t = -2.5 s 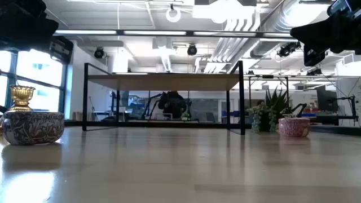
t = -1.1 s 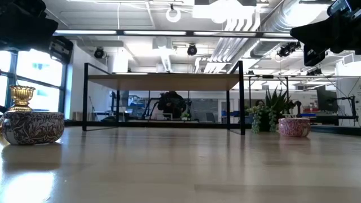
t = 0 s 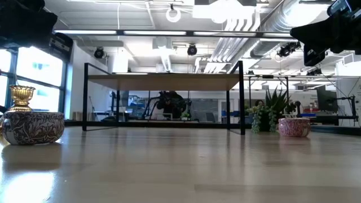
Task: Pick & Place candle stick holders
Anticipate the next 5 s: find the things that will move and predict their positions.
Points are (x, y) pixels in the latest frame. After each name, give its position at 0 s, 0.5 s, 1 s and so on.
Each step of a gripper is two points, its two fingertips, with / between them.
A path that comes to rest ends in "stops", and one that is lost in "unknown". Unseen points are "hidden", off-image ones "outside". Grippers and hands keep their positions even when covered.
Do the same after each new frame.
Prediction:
robot's left gripper: (54, 16)/(54, 16) (77, 35)/(61, 21) (77, 18)/outside outside (48, 24)/(33, 9) (41, 47)/(23, 35) (37, 76)/(12, 69) (32, 95)/(6, 92) (34, 99)/(11, 97) (32, 98)/(19, 98) (26, 104)/(12, 104)

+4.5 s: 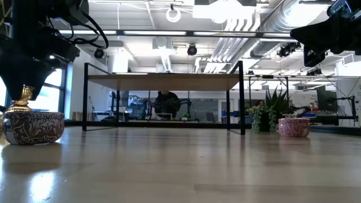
gold ribbed candlestick holder: (20, 113) (21, 112) (28, 101) (59, 46) (90, 34) (119, 35) (126, 50) (127, 68) stops
robot's left gripper: (32, 98)/(19, 98) (26, 104)/(12, 104) (34, 96)/(22, 96) (62, 40)/(53, 32) (116, 1)/outside (123, 34)/(121, 32) (128, 64)/(127, 62) (126, 69)/(126, 66) (126, 70)/(127, 67) (141, 50)/(142, 47) (148, 10)/outside

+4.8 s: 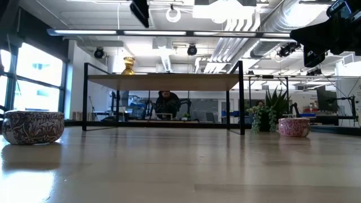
robot's left gripper: (147, 23)/(146, 13) outside outside outside outside outside outside outside outside outside outside
robot's right gripper: (291, 35)/(291, 35) (291, 35)/(291, 35) (293, 31)/(292, 32) (298, 20)/(286, 33) outside (301, 6)/(296, 16) (302, 37)/(303, 43) (291, 52)/(288, 56) (287, 54)/(285, 56) (285, 54)/(284, 56) (268, 51)/(269, 55)

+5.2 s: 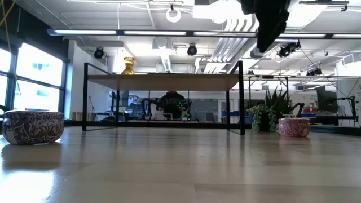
robot's right gripper: (259, 49)/(261, 53) (263, 50)/(265, 54) (256, 42)/(259, 53) (243, 41)/(247, 49) (277, 63)/(279, 65) (307, 109)/(301, 106) (297, 119)/(291, 116) (293, 121)/(289, 118) (304, 133)/(300, 130) (297, 134)/(294, 131) (305, 134)/(301, 131)

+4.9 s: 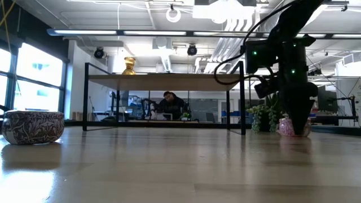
pink patterned candle holder: (295, 127) (313, 117) (284, 38) (237, 12) (212, 54) (210, 66) (212, 67) (212, 68) stops
robot's left gripper: outside outside outside outside outside (130, 2)/outside (129, 1)/outside outside stops
robot's right gripper: (300, 134)/(297, 131) (321, 123)/(311, 119) (285, 45)/(280, 45) (233, 17)/(235, 22) (207, 60)/(208, 63) (210, 68)/(214, 72) (211, 67)/(215, 73) (211, 67)/(217, 73) (212, 73)/(217, 78) stops

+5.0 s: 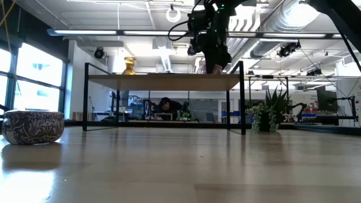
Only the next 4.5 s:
robot's left gripper: outside outside outside outside outside (95, 7)/outside (80, 45)/(56, 26) (58, 71)/(38, 66) (65, 73)/(36, 64) (38, 114)/outside
robot's right gripper: (210, 73)/(216, 78) (207, 72)/(214, 78) (209, 73)/(215, 78) (210, 72)/(217, 79) (210, 41)/(215, 50) outside outside outside outside outside

